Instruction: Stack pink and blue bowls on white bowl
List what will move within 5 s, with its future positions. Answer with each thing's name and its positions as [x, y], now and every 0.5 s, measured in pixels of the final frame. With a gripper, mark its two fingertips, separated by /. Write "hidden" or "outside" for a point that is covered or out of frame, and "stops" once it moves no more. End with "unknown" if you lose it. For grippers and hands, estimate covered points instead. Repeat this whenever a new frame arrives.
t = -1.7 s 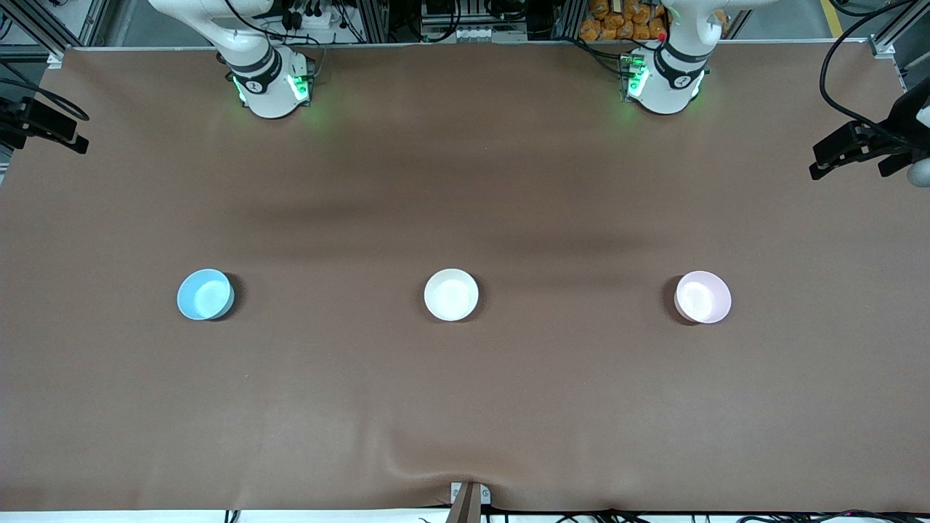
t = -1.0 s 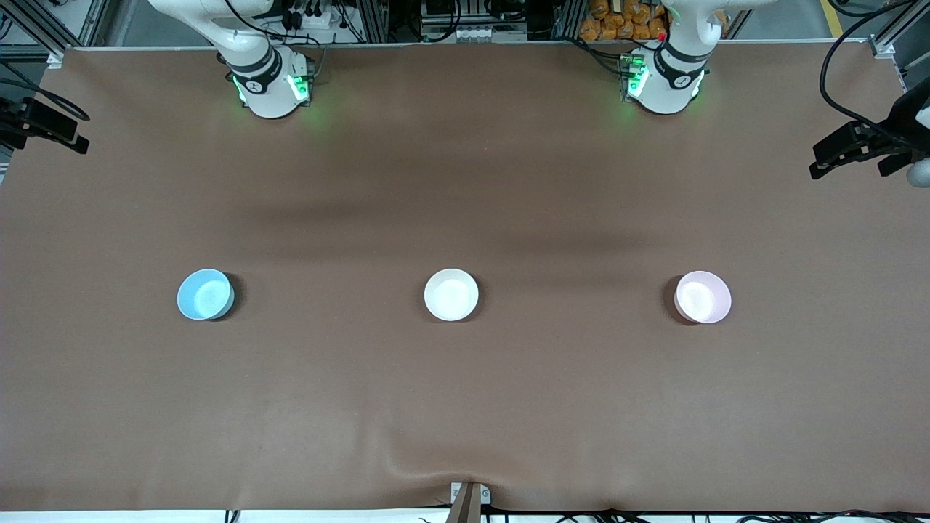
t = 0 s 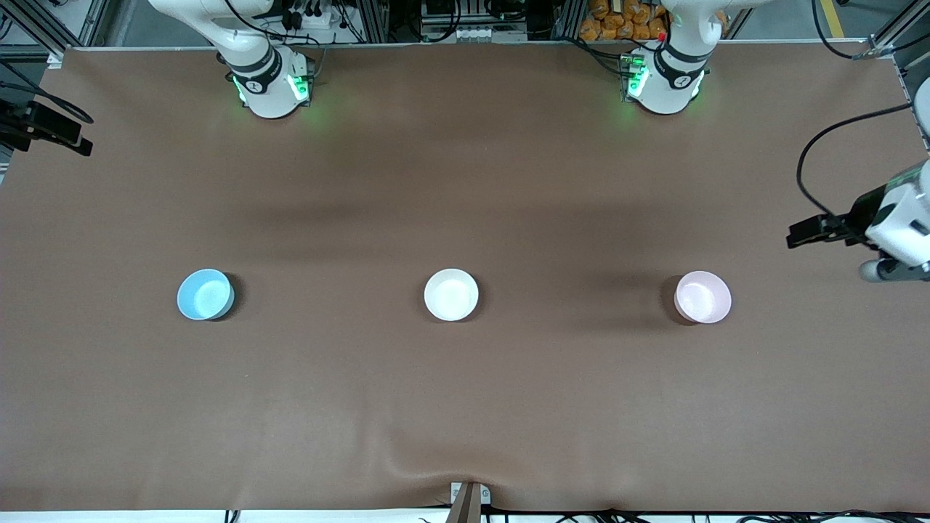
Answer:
pink bowl: [703, 296] [703, 296] [703, 296] [703, 296] [703, 296] [703, 297] [698, 304] [647, 320] [567, 322] [493, 300] [463, 290]
robot's left gripper: [791, 245]/[843, 241] [758, 272]/[805, 270] [733, 287]/[776, 286] [718, 295]/[755, 295] [719, 299]/[746, 300] [723, 299]/[733, 300] [724, 307]/[725, 307] [682, 324]/[683, 324] [590, 316]/[591, 316] [509, 290]/[510, 289] [486, 284]/[487, 283]
robot's right gripper: [32, 146]/[89, 150] [36, 151]/[92, 155] [39, 152]/[95, 156] [56, 177]/[110, 180] [82, 230]/[132, 232] [107, 285]/[153, 285] [122, 299]/[164, 298] [131, 293]/[172, 292] [141, 291]/[181, 289] [152, 291]/[190, 290] [164, 288]/[199, 290]

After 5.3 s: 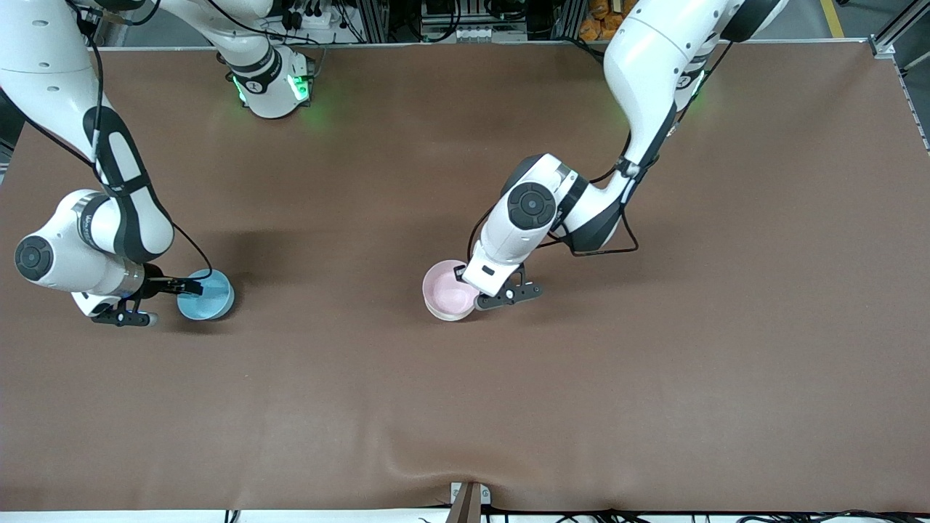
blue bowl: [205, 295] [206, 297] [201, 302] [242, 296] [322, 292] [428, 283] [449, 290] stops
robot's left gripper: [475, 283]/[476, 282] [475, 288]/[476, 287] [473, 290]/[475, 289] [462, 301]/[492, 293] [525, 305]/[569, 295] [627, 313]/[680, 311] [701, 312]/[756, 312] [738, 295]/[797, 296] [797, 218]/[862, 219] [812, 163]/[877, 163] [820, 171]/[885, 170]
robot's right gripper: [172, 288]/[199, 290] [185, 296]/[187, 296] [172, 303]/[173, 303] [214, 302]/[215, 302] [301, 293]/[302, 293] [403, 282]/[404, 282] [422, 286]/[423, 287] [430, 287]/[431, 288] [428, 287]/[429, 287] [393, 290]/[424, 297] [267, 289]/[307, 294]

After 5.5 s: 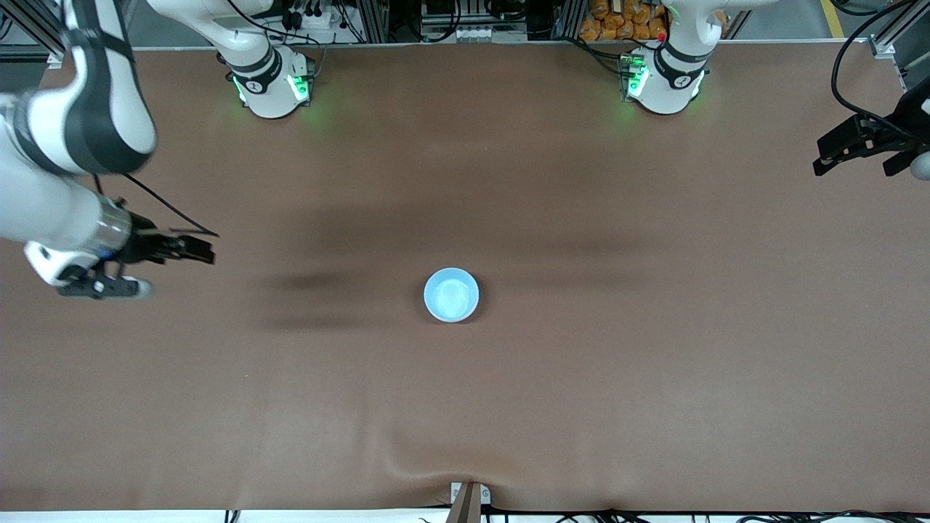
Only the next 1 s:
robot's right gripper: [167, 259]/[212, 259] [75, 207]/[129, 204] [59, 193]/[115, 194]

